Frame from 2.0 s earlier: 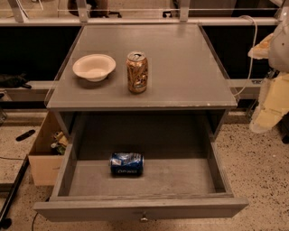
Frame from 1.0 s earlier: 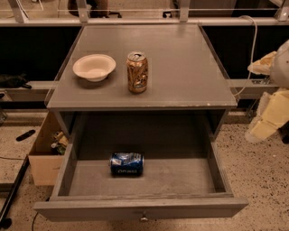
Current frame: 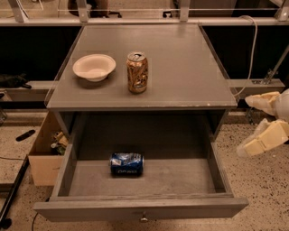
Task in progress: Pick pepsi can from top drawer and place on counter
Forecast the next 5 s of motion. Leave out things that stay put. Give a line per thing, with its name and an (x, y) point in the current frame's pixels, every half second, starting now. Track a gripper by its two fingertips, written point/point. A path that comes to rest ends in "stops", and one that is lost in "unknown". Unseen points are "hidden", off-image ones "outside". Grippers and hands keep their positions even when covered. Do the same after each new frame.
white robot gripper with yellow fingers: (246, 99)/(239, 153) (245, 100)/(236, 153) (233, 107)/(218, 160) (218, 115)/(200, 167) (206, 119)/(190, 172) (194, 122)/(179, 175) (182, 123)/(168, 174) (179, 125)/(164, 175) (165, 128)/(152, 177) (151, 131)/(139, 178) (144, 132)/(133, 178)

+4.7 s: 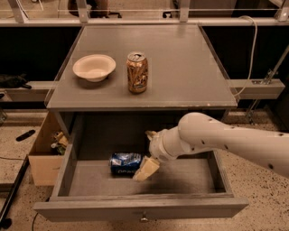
blue pepsi can: (127, 164) (127, 164) (127, 164) (127, 164) (127, 164) (127, 163) (127, 163) (127, 163) (128, 164) (129, 163) (134, 156)
white robot gripper with yellow fingers: (146, 132)/(135, 179) (142, 133)/(132, 178) (144, 135)/(134, 181) (145, 139)/(135, 184) (144, 144)/(135, 182) (141, 148)/(134, 177) (139, 152)/(133, 171) (139, 152)/(133, 173) (140, 154)/(134, 175) (142, 151)/(137, 175) (149, 141)/(144, 171)

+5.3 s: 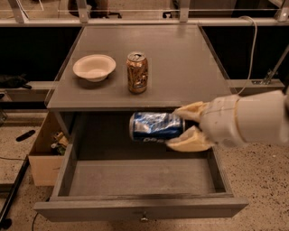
blue pepsi can: (157, 127) (177, 101) (177, 94) (189, 79) (191, 75) (188, 75) (184, 78) (182, 81) stops
white robot gripper with yellow fingers: (174, 112)/(166, 143) (195, 86)/(185, 117) (197, 79)/(186, 111) (207, 64)/(197, 94) (208, 61)/(198, 88) (204, 63)/(195, 87) (199, 68)/(191, 89) (195, 71)/(188, 91) (193, 71)/(185, 92) (196, 67)/(186, 96) (200, 62)/(188, 101)

